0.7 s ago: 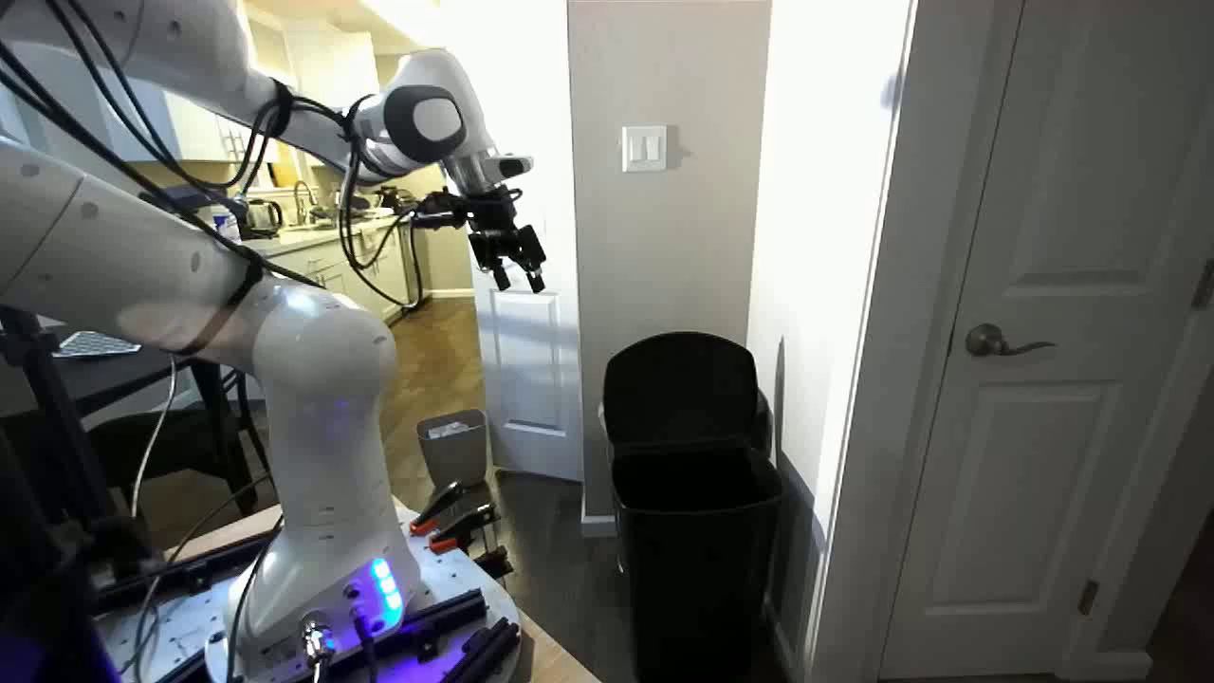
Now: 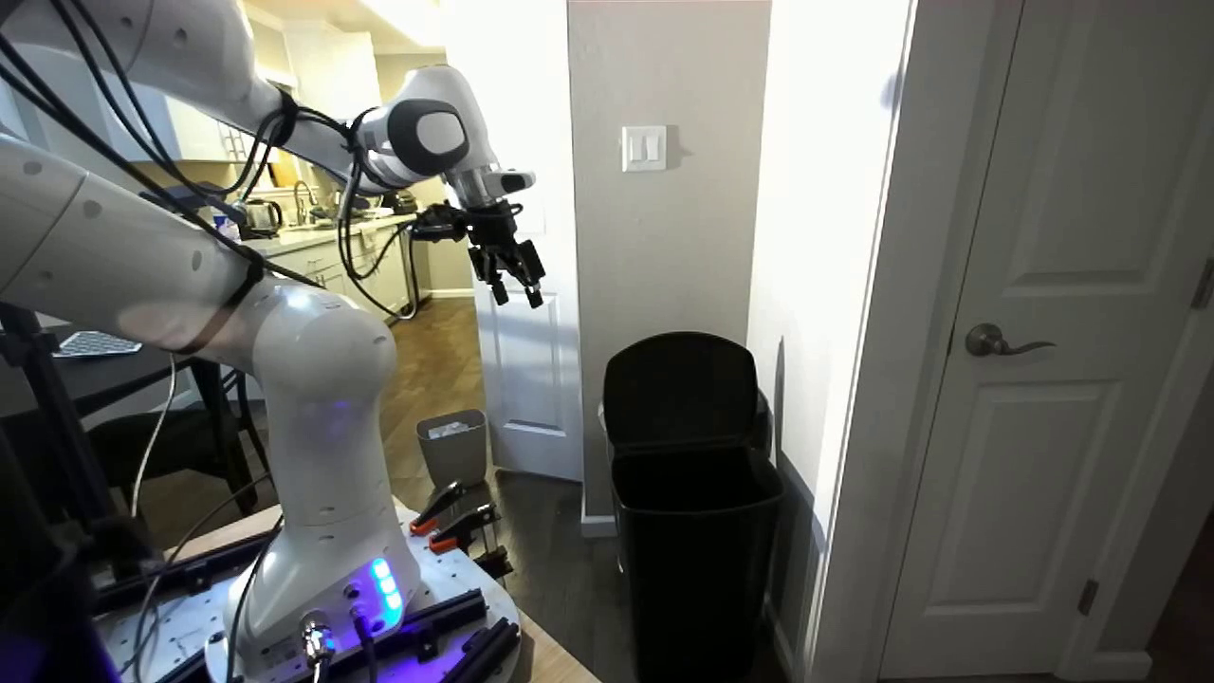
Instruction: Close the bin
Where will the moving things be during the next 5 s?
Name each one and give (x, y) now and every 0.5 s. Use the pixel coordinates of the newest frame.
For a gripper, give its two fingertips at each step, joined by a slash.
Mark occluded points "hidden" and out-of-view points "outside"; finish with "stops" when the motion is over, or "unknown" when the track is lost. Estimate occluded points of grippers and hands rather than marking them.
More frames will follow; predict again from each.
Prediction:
gripper: (537, 307)/(507, 305) (547, 287)/(516, 289) (601, 245)/(571, 257) (632, 231)/(604, 238) (642, 239)/(614, 241) (642, 238)/(614, 240) (654, 235)/(626, 238) (668, 245)/(643, 250) (666, 258)/(643, 264) (653, 281)/(635, 277) (653, 282)/(635, 278)

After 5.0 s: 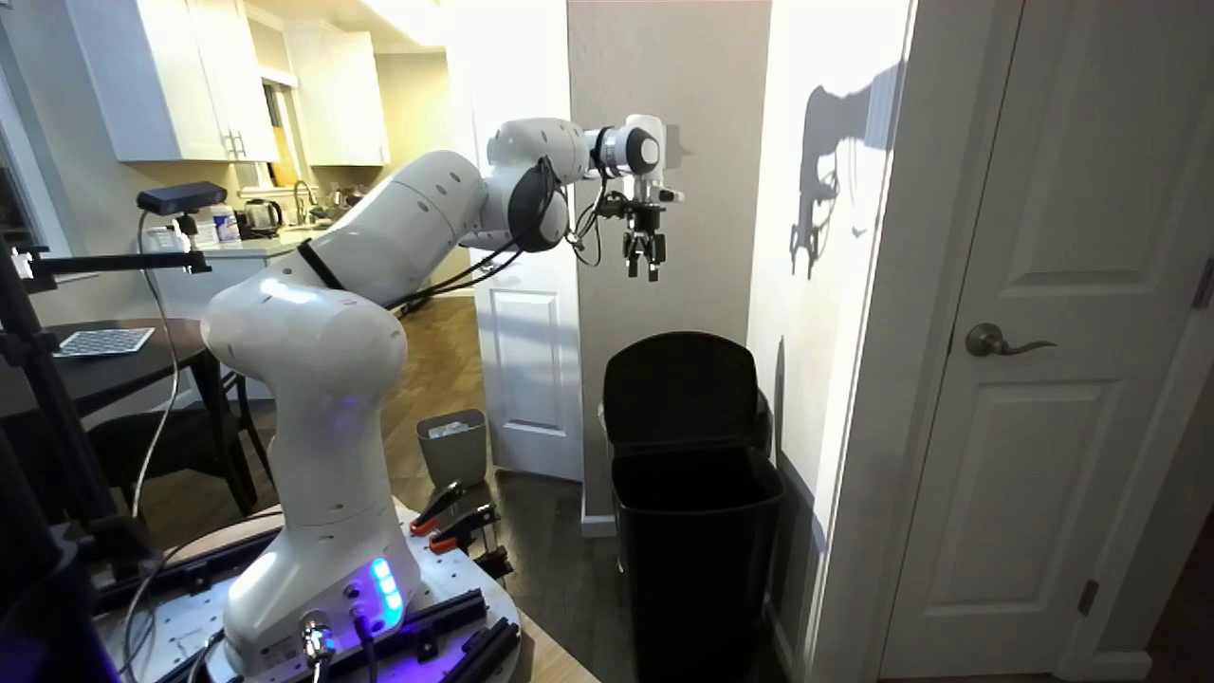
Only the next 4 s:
black bin lid: (681, 389) (681, 389) (681, 389) (681, 389) (681, 389) (681, 389) (681, 389) (684, 396) (696, 438)
gripper: (653, 282)/(635, 278) (654, 290)/(636, 286) (661, 322)/(644, 314) (659, 331)/(646, 319) (658, 339)/(648, 327) (663, 345)/(656, 334) (664, 348)/(658, 338) (662, 355)/(658, 349) (662, 356)/(660, 363)

